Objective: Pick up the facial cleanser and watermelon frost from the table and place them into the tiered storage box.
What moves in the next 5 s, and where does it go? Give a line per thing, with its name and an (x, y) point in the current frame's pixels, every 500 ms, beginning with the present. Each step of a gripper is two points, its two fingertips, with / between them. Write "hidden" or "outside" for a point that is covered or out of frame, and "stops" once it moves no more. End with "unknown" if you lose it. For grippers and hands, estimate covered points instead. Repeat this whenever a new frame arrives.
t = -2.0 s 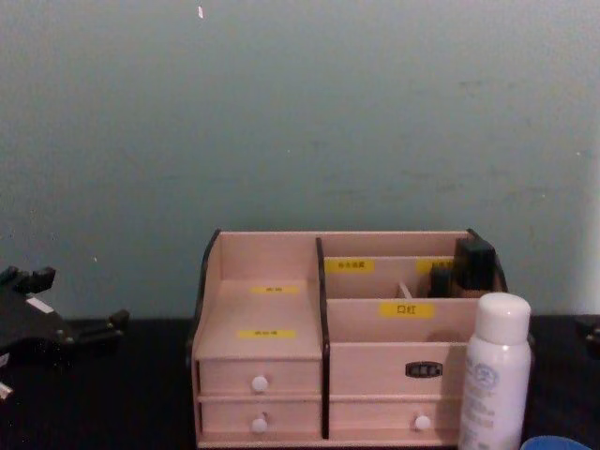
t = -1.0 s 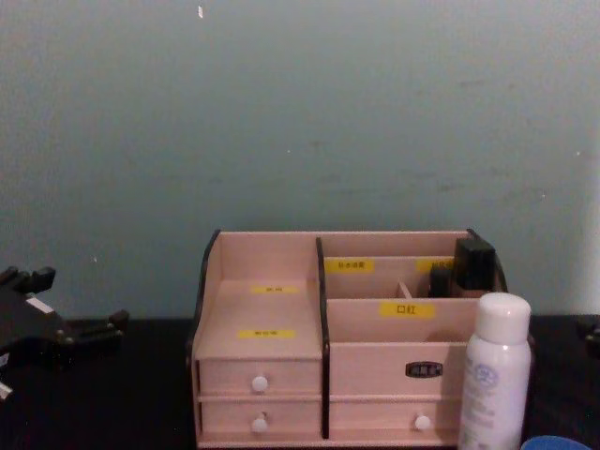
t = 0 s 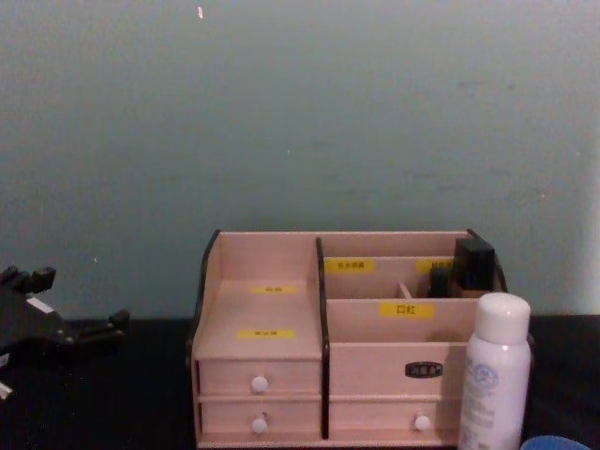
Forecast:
robot's right gripper: outside (593, 348)/outside (559, 386)/outside (523, 405)/(582, 354) (499, 406)/(556, 356) (482, 393)/(539, 347) (471, 389)/(527, 344) (460, 389)/(515, 345) stops

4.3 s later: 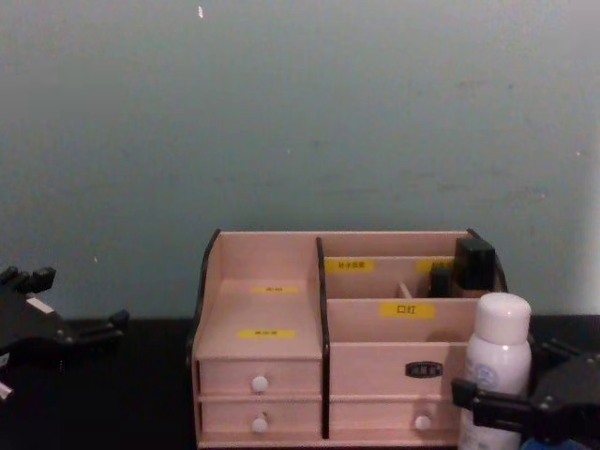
white spray bottle: (495, 377) (496, 377) (496, 376) (497, 376) (497, 376) (491, 360) (483, 310) (472, 252) (457, 229) (442, 217) (428, 207)
robot's right gripper: (460, 389)/(515, 348) (459, 388)/(514, 347) (462, 385)/(510, 349) (469, 379)/(502, 354) (469, 379)/(502, 355) (465, 350)/(497, 328) (457, 291)/(489, 273) (446, 231)/(478, 216) (431, 211)/(463, 197) (418, 204)/(450, 191) (408, 191)/(440, 179)

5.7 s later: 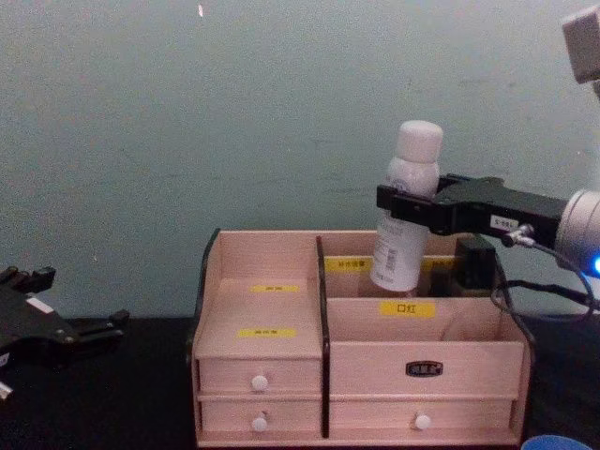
white spray bottle: (407, 206) (396, 210) (390, 217) (384, 217) (378, 217) (372, 217) (373, 227) (373, 238) (374, 248) (376, 250) (379, 254)
robot's right gripper: (384, 195)/(415, 183) (374, 198)/(404, 185) (366, 207)/(395, 193) (360, 206)/(390, 192) (355, 203)/(384, 190) (348, 205)/(378, 192) (346, 216)/(375, 204) (346, 229)/(374, 216) (351, 239)/(380, 226) (354, 240)/(383, 227) (353, 240)/(386, 226)

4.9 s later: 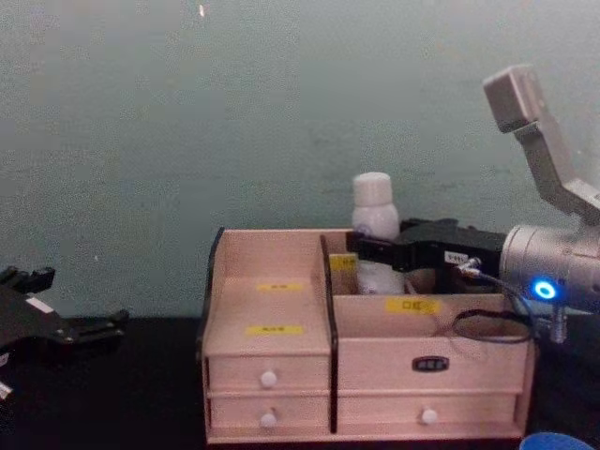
white spray bottle: (378, 250) (383, 267) stops
robot's right gripper: (354, 240)/(384, 227) (346, 244)/(394, 223) (348, 239)/(397, 218) (379, 198)/(432, 176) (452, 211)/(506, 184) (532, 280)/(578, 244) (570, 364)/outside (562, 434)/outside outside outside outside/(598, 436)

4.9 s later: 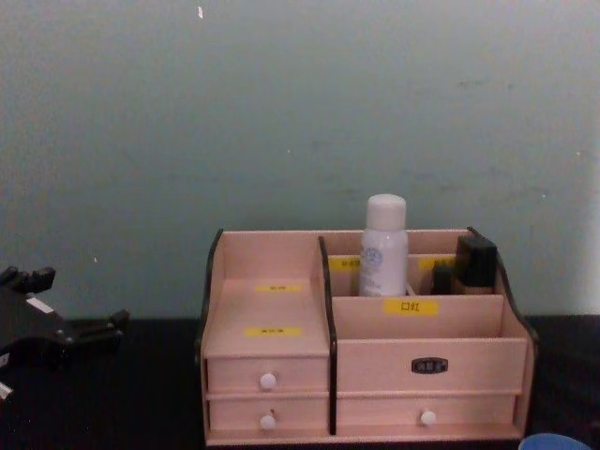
cream jar with blue lid: (554, 445) (554, 445) (554, 445) (554, 445) (554, 445) (554, 445) (554, 445) (553, 445) (553, 444) (551, 442) (544, 437)
robot's right gripper: outside/(598, 433) outside/(596, 443) outside/(595, 446) outside/(596, 447) outside outside outside outside outside outside/(586, 441) outside/(583, 422)

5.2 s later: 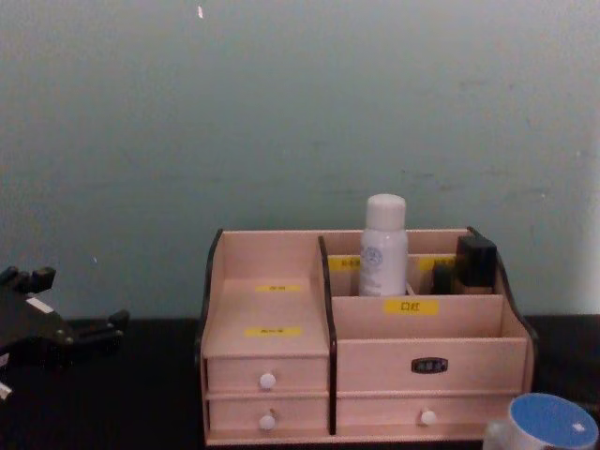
cream jar with blue lid: (540, 435) (500, 422) (456, 403) (412, 384) (363, 357) (322, 331) (305, 315) (290, 301) (282, 294) stops
robot's right gripper: outside/(577, 417) (518, 437)/(538, 394) (468, 408)/(488, 365) (424, 387)/(446, 346) (371, 360)/(395, 321) (325, 332)/(353, 297) (304, 312)/(333, 282) (288, 297)/(317, 271) (280, 289)/(310, 266) stops

